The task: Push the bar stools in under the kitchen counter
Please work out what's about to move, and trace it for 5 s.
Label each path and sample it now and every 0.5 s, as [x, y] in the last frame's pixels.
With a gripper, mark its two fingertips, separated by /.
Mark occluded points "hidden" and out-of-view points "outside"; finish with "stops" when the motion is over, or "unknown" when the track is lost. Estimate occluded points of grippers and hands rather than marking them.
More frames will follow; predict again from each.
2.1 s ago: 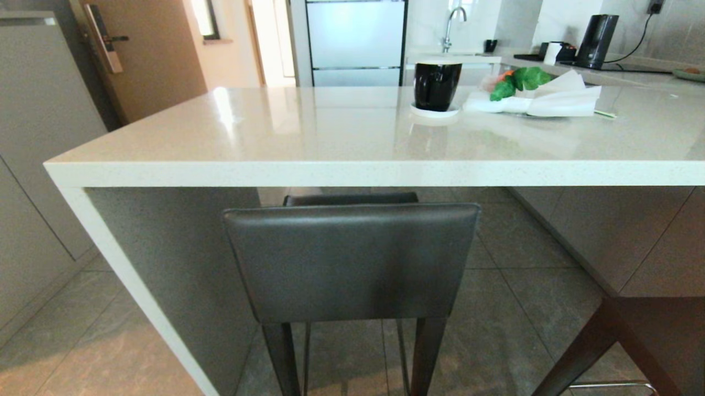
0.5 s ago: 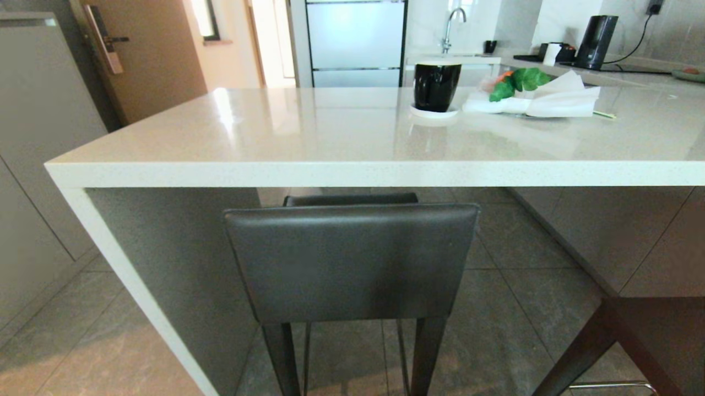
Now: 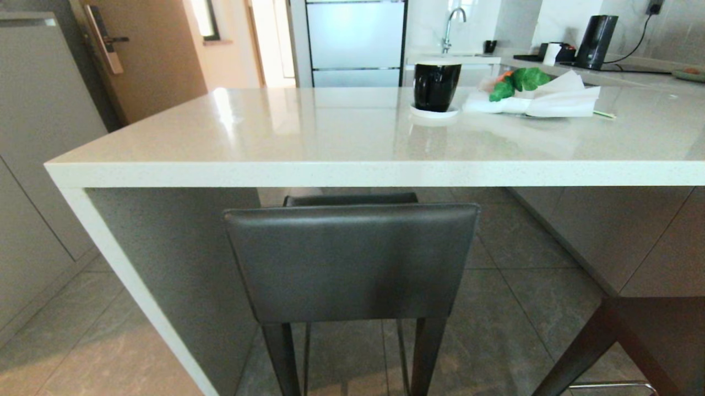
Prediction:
robot's left gripper: outside outside [123, 330]/outside [168, 304]/[189, 353] [179, 280]/[200, 318] [209, 268]/[230, 302] [227, 259]/[249, 284] [245, 248]/[266, 274] [251, 246]/[272, 271] [256, 248]/[278, 274] [256, 248]/[279, 276]
robot's right gripper: outside outside [679, 300]/[679, 299] [610, 288]/[611, 287] [557, 283]/[557, 282] [517, 269]/[517, 268] [492, 267]/[492, 266] [478, 262]/[478, 261] [448, 253]/[448, 252] [441, 251]/[442, 250] [439, 251]/[439, 250]

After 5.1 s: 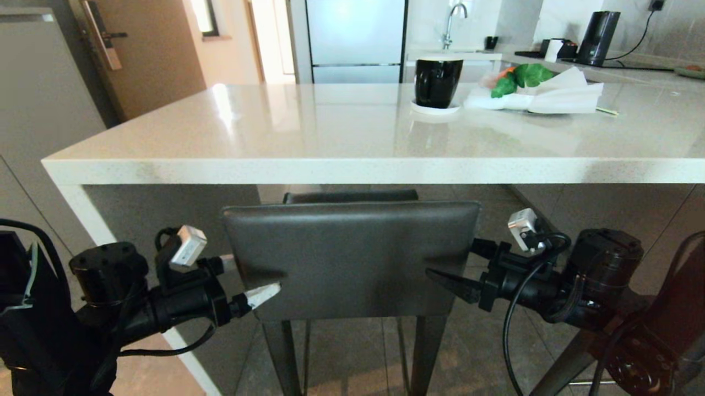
dark grey leather bar stool: [639, 342] [624, 317] [614, 297] [609, 283] [605, 270] [600, 258] stops
robot's left gripper: [256, 249]/[280, 279] [256, 251]/[280, 282] [255, 260]/[278, 293] [251, 265]/[275, 299] [252, 266]/[275, 301] [252, 265]/[276, 301] [243, 263]/[267, 297] [204, 269]/[229, 301] [138, 241]/[186, 248] [97, 232]/[167, 225] outside/[44, 229]
robot's right gripper: [439, 251]/[439, 250] [439, 251]/[439, 250] [439, 253]/[440, 252] [440, 258]/[441, 257] [442, 260]/[443, 259] [442, 262]/[443, 261] [453, 256]/[454, 255] [516, 251]/[517, 250] [584, 218]/[586, 218] [663, 172]/[665, 172] outside

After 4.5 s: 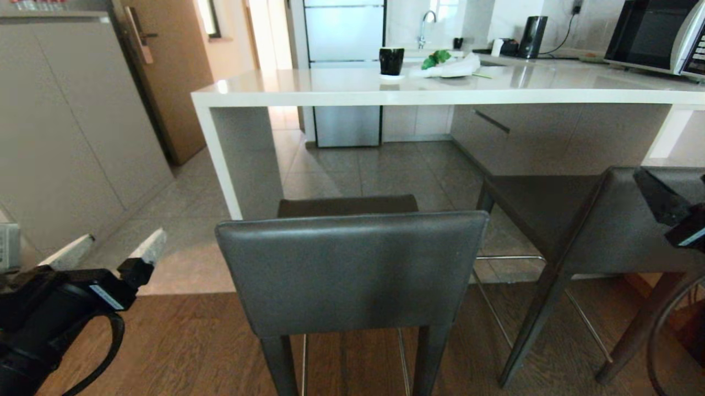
robot's left gripper: [93, 231]/[164, 224] outside/[30, 233] outside outside outside outside outside outside outside outside outside
robot's right gripper: [667, 170]/[669, 170] outside outside outside outside outside stops

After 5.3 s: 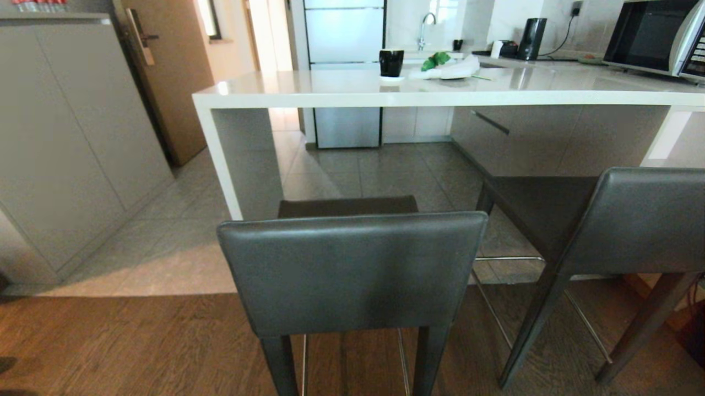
dark grey leather bar stool: [352, 293] [352, 293] [352, 293] [353, 293] [347, 294] [287, 294] [234, 292] [198, 292] [163, 291] [130, 290] [111, 289]
dark grey leather bar stool: [599, 257] [599, 257] [599, 257] [600, 258] [599, 261] [579, 262] [554, 262] [516, 263] [478, 263] [437, 264] [389, 265]

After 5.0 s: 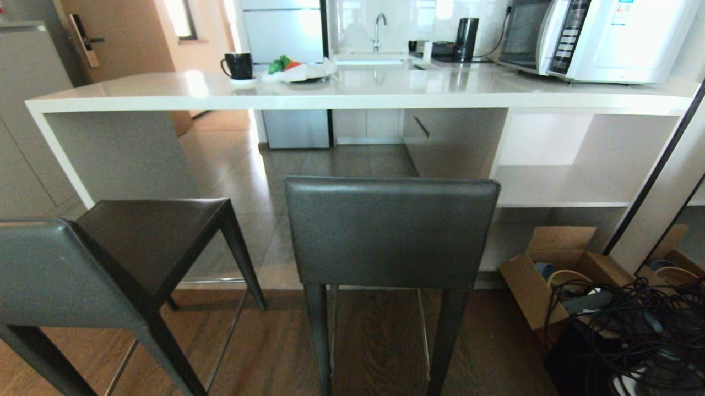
dark grey leather bar stool: [111, 289] [107, 289] [100, 296] [95, 310] [91, 316] stops
dark grey leather bar stool: [389, 265] [379, 267] [381, 281] [392, 304] [397, 313] [398, 315] [398, 315] [398, 315] [400, 315] stops
robot's left gripper: outside outside outside outside outside outside [11, 314]/[14, 315] [182, 229]/[184, 229] [244, 248]/[246, 248] [247, 259]/[249, 260] [224, 265]/[226, 266]
robot's right gripper: outside outside outside outside outside outside outside [612, 264]/[614, 264] [553, 279]/[555, 278] [543, 286]/[545, 285] [537, 287]/[539, 287]

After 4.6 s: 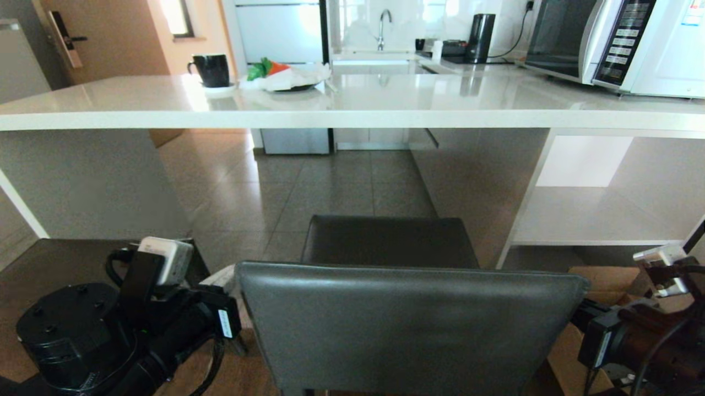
dark grey leather bar stool: [90, 317] [90, 317] [90, 317] [90, 317] [90, 317] [90, 317] [90, 317] [90, 317] [90, 317] [89, 318] [77, 337]
dark grey leather bar stool: [404, 316] [404, 316] [405, 315] [402, 307] [398, 298] [394, 290] [391, 287] stops
robot's left gripper: [240, 261]/[241, 262] [227, 262]/[229, 263] [263, 255]/[265, 255] [285, 266]/[287, 267] [294, 269]/[296, 269] [281, 240]/[282, 240] [281, 236]/[283, 237] [286, 233]/[287, 234] [280, 227]/[282, 227] stops
robot's right gripper: [542, 285]/[543, 285] [537, 288]/[539, 287] [531, 287]/[532, 286] [506, 269]/[507, 268] [488, 258]/[489, 257] [488, 270]/[489, 270] [484, 262]/[485, 261] [479, 245]/[481, 245] stops

